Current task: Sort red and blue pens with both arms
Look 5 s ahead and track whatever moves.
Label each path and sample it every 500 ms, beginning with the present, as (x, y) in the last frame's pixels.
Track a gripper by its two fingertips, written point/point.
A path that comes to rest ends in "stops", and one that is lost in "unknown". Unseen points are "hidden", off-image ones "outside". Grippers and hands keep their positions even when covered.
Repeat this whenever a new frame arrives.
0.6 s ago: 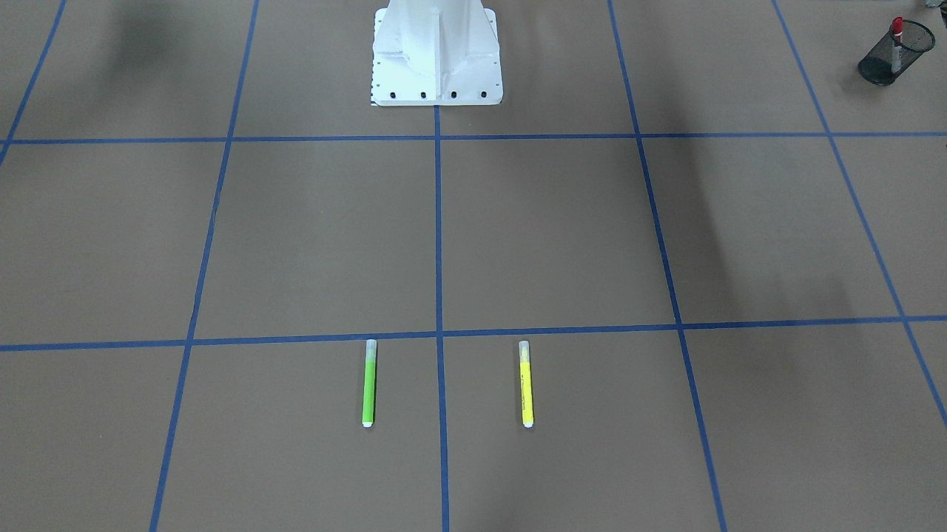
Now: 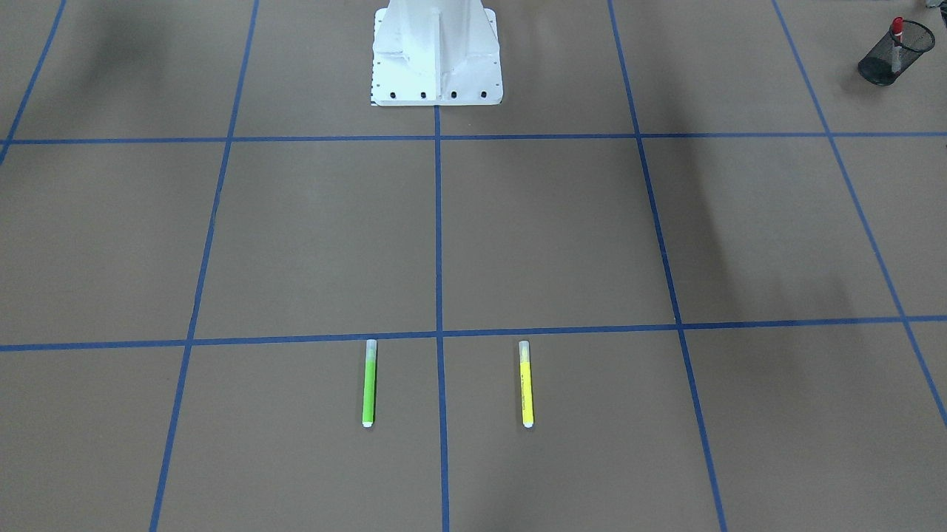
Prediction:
robot's left gripper: outside/(933, 161) outside/(932, 162) outside/(933, 162) outside/(933, 163) outside/(934, 164) outside/(935, 165) outside/(937, 166) outside/(938, 166) outside/(944, 169) outside outside

